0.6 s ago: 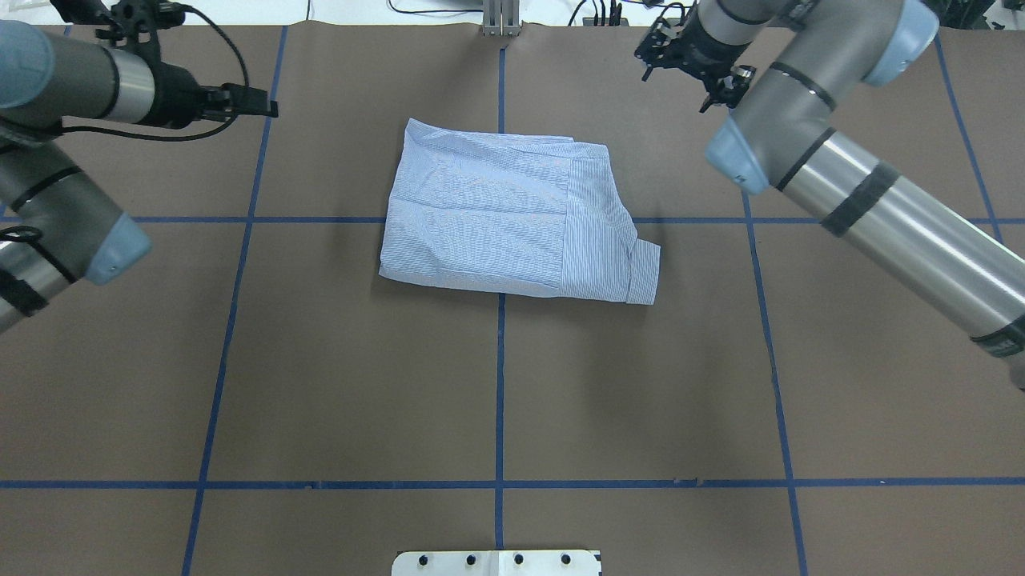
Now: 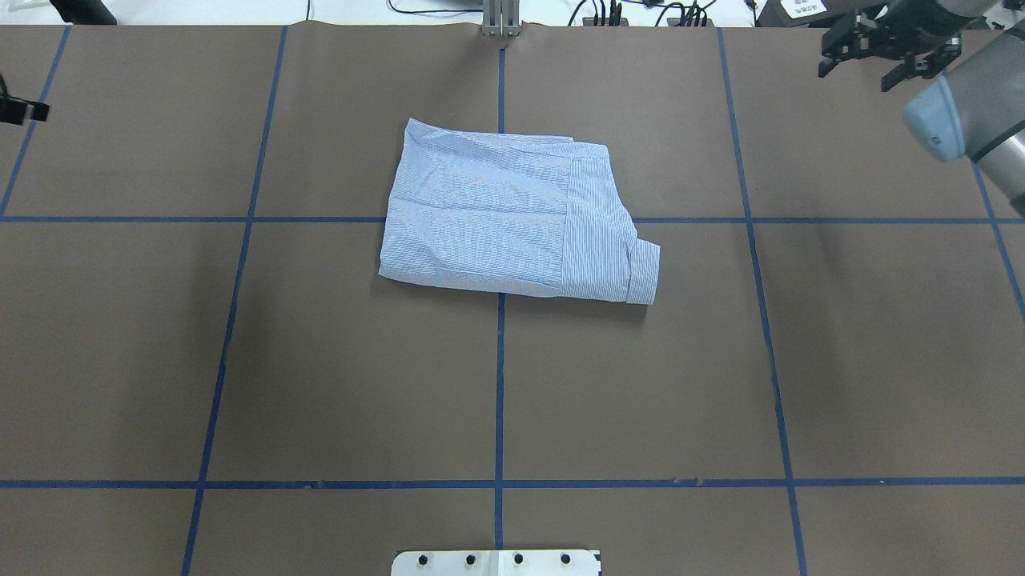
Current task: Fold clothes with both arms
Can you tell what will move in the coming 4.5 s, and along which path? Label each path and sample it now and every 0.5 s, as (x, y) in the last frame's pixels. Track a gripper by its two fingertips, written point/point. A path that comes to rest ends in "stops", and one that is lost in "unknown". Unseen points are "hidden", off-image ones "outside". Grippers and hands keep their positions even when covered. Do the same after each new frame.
robot's left gripper: outside/(43, 112) outside outside outside outside outside stops
robot's right gripper: (824, 76)/(882, 88) (963, 118)/(1022, 116) outside outside outside outside outside outside outside outside

